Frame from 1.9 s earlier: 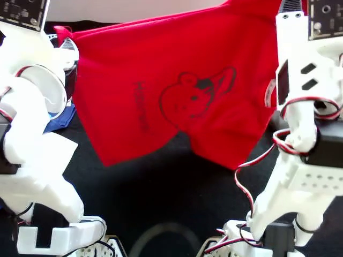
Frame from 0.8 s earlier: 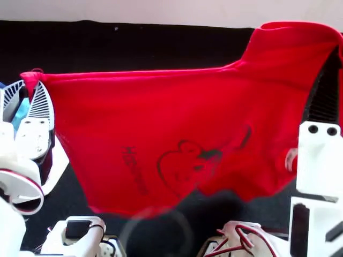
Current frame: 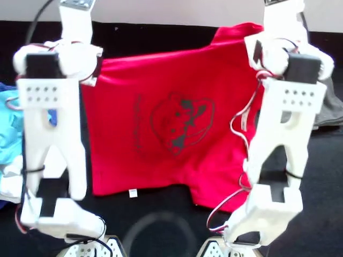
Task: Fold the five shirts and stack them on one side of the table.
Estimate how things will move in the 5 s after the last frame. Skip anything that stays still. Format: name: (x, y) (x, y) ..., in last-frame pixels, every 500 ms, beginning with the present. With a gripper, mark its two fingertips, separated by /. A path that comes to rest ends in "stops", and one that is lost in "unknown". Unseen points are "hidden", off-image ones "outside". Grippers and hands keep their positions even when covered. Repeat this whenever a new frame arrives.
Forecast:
red T-shirt: (180, 118) (178, 118) (178, 137) (178, 144) (178, 151) (178, 157) (177, 160) (177, 161) (177, 161) (180, 141) (181, 137)
left gripper: (89, 64)/(98, 65) (98, 57)/(105, 58) (101, 86)/(108, 87) (99, 113)/(105, 114) (97, 141)/(103, 142) (95, 164)/(101, 165) (91, 161)/(104, 165) (91, 147)/(107, 151) (94, 132)/(109, 135) (98, 114)/(111, 118) (92, 107)/(105, 111)
right gripper: (259, 45)/(267, 44) (248, 47)/(256, 47) (238, 87)/(245, 87) (237, 121)/(244, 120) (236, 154)/(243, 153) (236, 182)/(243, 181) (235, 186)/(246, 185) (229, 169)/(244, 167) (222, 149)/(236, 146) (223, 128)/(236, 125) (226, 114)/(238, 112)

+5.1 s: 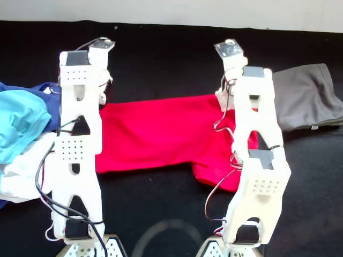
red T-shirt: (181, 137) (181, 137) (180, 131) stops
left gripper: (90, 107)/(103, 110) (96, 116)/(108, 120) (95, 109)/(108, 112) (85, 107)/(98, 110) (86, 122)/(98, 124) (90, 141)/(102, 143) (93, 148)/(103, 149) (92, 141)/(101, 143) (92, 149)/(101, 151) stops
right gripper: (226, 112)/(239, 109) (218, 117)/(231, 115) (215, 115)/(228, 113) (219, 98)/(233, 96) (222, 120)/(236, 118) (225, 153)/(239, 151) (232, 164)/(246, 162) (240, 158)/(254, 157) (232, 173)/(247, 167) (228, 173)/(240, 168) (225, 169)/(234, 165)

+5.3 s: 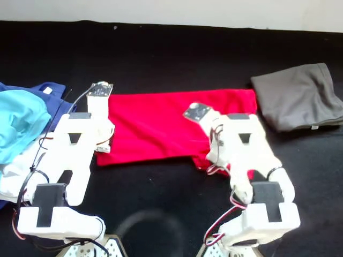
red T-shirt: (180, 128) (177, 123) (173, 117) stops
right gripper: (223, 166)/(230, 163) (227, 146)/(233, 143) (223, 120)/(230, 117) (219, 102)/(226, 100) (220, 96)/(229, 95) (208, 102)/(220, 100) (205, 95)/(219, 93) (226, 97)/(240, 96) (240, 113)/(253, 114) (239, 131)/(252, 130) (211, 125)/(224, 123)

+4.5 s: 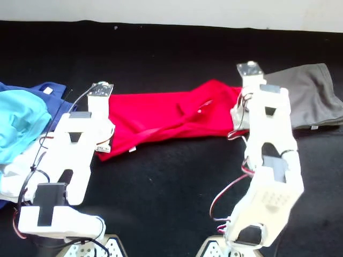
left gripper: (92, 152)/(101, 153) (88, 150)/(98, 152) (89, 151)/(98, 153) (89, 152)/(99, 154) (89, 152)/(99, 154) (89, 152)/(99, 154) (85, 152)/(95, 153) (69, 149)/(79, 150) (71, 144)/(83, 145) (79, 137)/(95, 137) (91, 129)/(103, 128)
right gripper: (239, 131)/(252, 130) (211, 125)/(224, 123) (206, 114)/(219, 111) (199, 111)/(211, 108) (199, 112)/(211, 109) (191, 113)/(202, 109) (180, 111)/(192, 107) (165, 126)/(175, 121) (166, 121)/(177, 116) (181, 104)/(193, 100) (215, 113)/(228, 110)

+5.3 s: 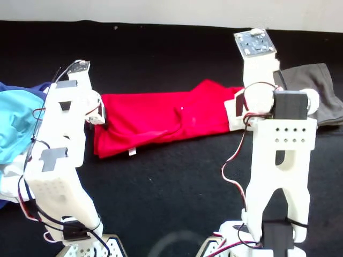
red T-shirt: (173, 115) (152, 117) (143, 117) (158, 113) (172, 110) (184, 108) (183, 112) (182, 116) stops
left gripper: (98, 129)/(106, 128) (73, 126)/(81, 126) (71, 110)/(79, 110) (116, 108)/(123, 109) (160, 105)/(167, 108) (197, 105)/(203, 109) (199, 115)/(205, 119) (201, 125)/(207, 129) (201, 129)/(208, 134) (200, 128)/(208, 134) (213, 141)/(220, 148)
right gripper: (236, 123)/(249, 122) (247, 140)/(262, 140) (270, 186)/(281, 190) (265, 193)/(275, 197) (260, 200)/(270, 204) (256, 206)/(266, 210) stops

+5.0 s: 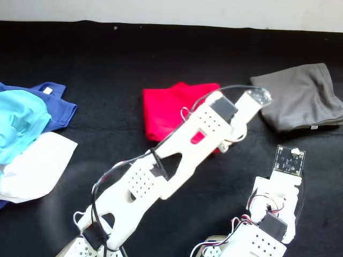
red T-shirt: (182, 118) (184, 117) (184, 115) (184, 115) (184, 115) (184, 115) (191, 111) (199, 106) (207, 101) (247, 96) (284, 92)
left gripper: (213, 141)/(220, 148) (196, 109)/(207, 116) (193, 106)/(204, 112) (166, 100)/(178, 105) (129, 115)/(141, 119) (89, 137)/(101, 139) (81, 143)/(93, 145) (80, 145)/(92, 147) stops
right gripper: (256, 206)/(266, 210) (256, 206)/(266, 210) (256, 206)/(266, 210) (252, 200)/(264, 203) (234, 163)/(248, 164) (213, 118)/(229, 118) (215, 105)/(229, 105) (223, 99)/(233, 99) (230, 93)/(238, 94) (265, 93)/(272, 93) (298, 93)/(305, 93)

